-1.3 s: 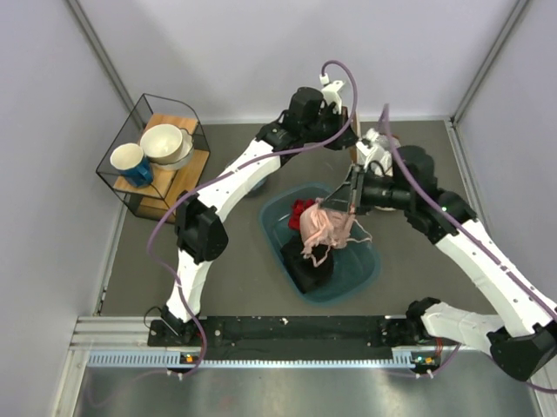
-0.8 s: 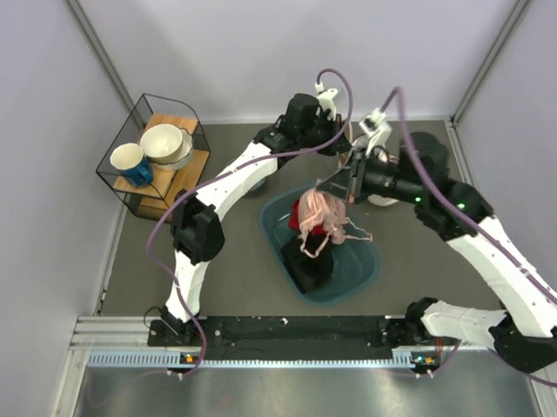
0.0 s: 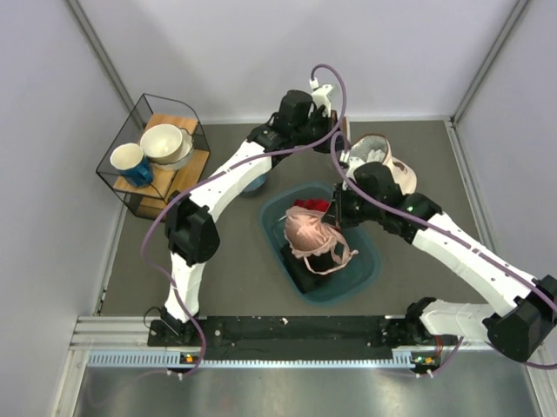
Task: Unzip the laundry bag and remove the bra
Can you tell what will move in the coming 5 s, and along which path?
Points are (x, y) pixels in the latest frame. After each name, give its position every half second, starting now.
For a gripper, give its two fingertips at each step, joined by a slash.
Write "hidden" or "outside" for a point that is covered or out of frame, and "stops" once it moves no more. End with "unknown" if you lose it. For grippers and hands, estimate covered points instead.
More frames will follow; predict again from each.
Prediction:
white bra: (375, 159) (371, 163) (368, 167) (366, 176) (367, 190) (369, 195) (373, 193) (373, 192) (378, 177) (375, 165) (362, 181)
cream round laundry bag: (380, 167) (377, 169) (375, 172) (371, 178) (366, 188) (369, 193) (373, 195) (373, 195) (373, 195) (375, 194) (375, 187)
robot's left gripper: (349, 146)/(349, 146) (349, 149)/(349, 149) (350, 152)/(350, 152) (355, 144)/(355, 144) (351, 161)/(351, 161) (347, 162)/(347, 162) (348, 158)/(348, 158) (348, 158)/(348, 158) (348, 158)/(348, 158) (347, 160)/(347, 160) (351, 155)/(351, 155)
robot's right gripper: (323, 219)/(323, 219) (328, 209)/(345, 207) (354, 149)/(364, 152) (360, 162)/(369, 166) (356, 180)/(379, 189) (369, 183)/(370, 183) (368, 186)/(383, 191) (376, 203)/(377, 203) (396, 126)/(397, 126) (386, 122)/(387, 122) (371, 140)/(371, 140)

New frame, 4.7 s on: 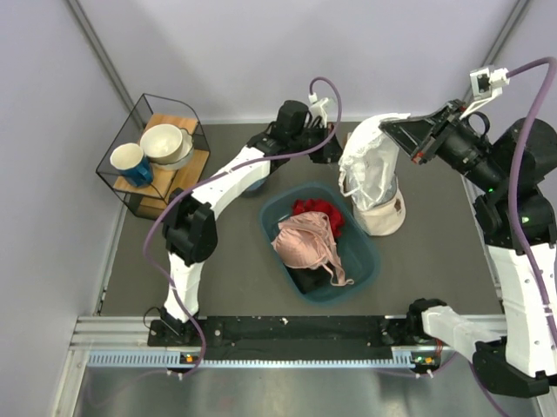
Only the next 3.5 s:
white bra: (370, 161) (357, 194) (339, 230) (343, 246) (335, 265) (339, 259) (340, 256) (340, 254)
cream round laundry bag: (376, 193) (374, 182) (364, 168) (360, 166) (358, 167) (353, 161) (353, 161) (353, 165)
robot's left gripper: (349, 160)/(349, 160) (351, 148)/(351, 148) (345, 135)/(345, 135) (338, 136)/(338, 136) (333, 134)/(333, 134) (329, 130)/(329, 130) (328, 130)/(328, 130) (327, 143)/(338, 144)
robot's right gripper: (383, 121)/(384, 121) (361, 162)/(361, 162) (333, 208)/(333, 208) (325, 238)/(325, 238) (307, 260)/(307, 259) (302, 243)/(318, 232) (327, 212)/(354, 205) (376, 184)/(408, 196)

